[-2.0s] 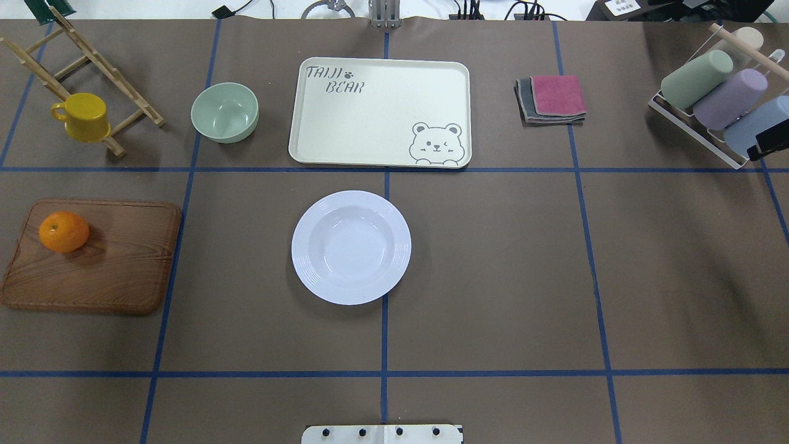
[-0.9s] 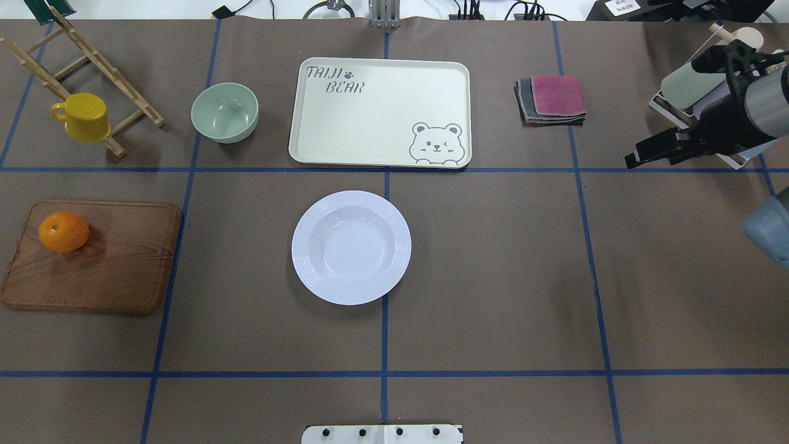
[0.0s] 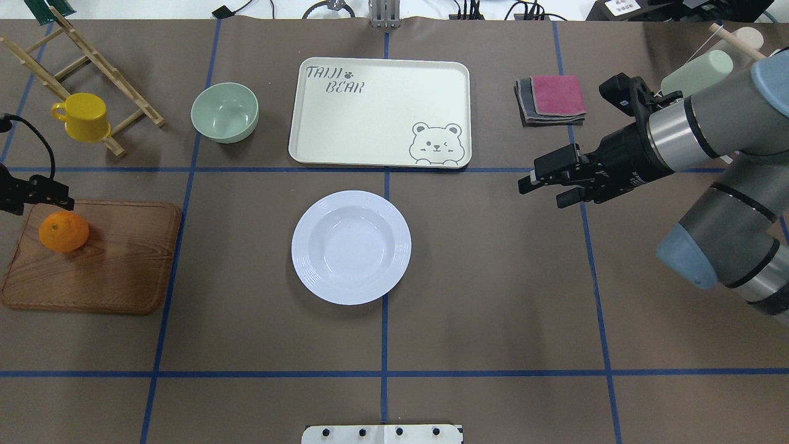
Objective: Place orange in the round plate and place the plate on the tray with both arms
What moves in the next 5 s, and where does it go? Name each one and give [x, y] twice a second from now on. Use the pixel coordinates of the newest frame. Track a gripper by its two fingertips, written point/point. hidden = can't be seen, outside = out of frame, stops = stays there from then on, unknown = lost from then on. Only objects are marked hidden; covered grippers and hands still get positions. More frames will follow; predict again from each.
orange: [63, 232] [63, 232] [61, 233] [62, 233] [73, 233] [138, 210] [244, 221] [317, 240] [334, 245] stops
robot's left gripper: [22, 209]/[69, 205] [30, 218]/[77, 215] [35, 225]/[80, 221] [42, 232]/[85, 227] [60, 235]/[97, 231] [125, 214]/[163, 206] [233, 224]/[272, 214] [300, 243]/[337, 232] [308, 242]/[352, 229] [276, 222]/[324, 209] [250, 211]/[301, 201]
robot's right gripper: [520, 190]/[555, 203] [500, 193]/[534, 208] [496, 196]/[531, 211] [496, 197]/[530, 212] [489, 198]/[522, 212] [436, 205]/[468, 220] [420, 212]/[447, 226] [410, 217]/[438, 233] [402, 227]/[432, 242] [392, 245]/[422, 259] [376, 252]/[405, 264]

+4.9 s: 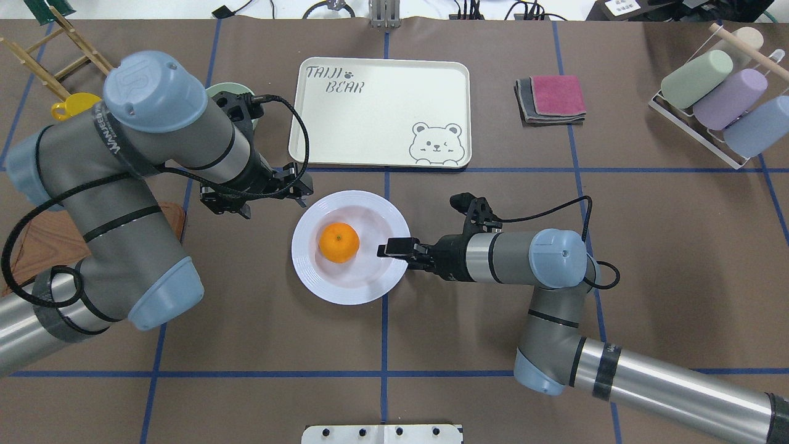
orange: [338, 242] [328, 239] [314, 235] [302, 205] [309, 130] [347, 103] [359, 109] stops
white round plate: [351, 247] [341, 242] [331, 234] [320, 206] [327, 136] [361, 112] [370, 118] [372, 121] stops
robot's left gripper: [251, 212]/[302, 202] [243, 209]/[294, 200] [233, 202]/[285, 192] [181, 185]/[234, 179] [99, 155]/[152, 163] [64, 136]/[114, 149] [50, 128]/[99, 142] [45, 125]/[95, 139] [40, 128]/[91, 141] [12, 133]/[61, 151] outside
robot's right gripper: [378, 251]/[408, 264] [371, 252]/[387, 259] [368, 241]/[370, 242] [355, 213]/[356, 214] [363, 147]/[364, 148] [385, 134]/[385, 136] [392, 138]/[393, 141] [389, 137]/[397, 151] [396, 142]/[431, 166] [448, 135]/[492, 150] [562, 148]/[608, 151]

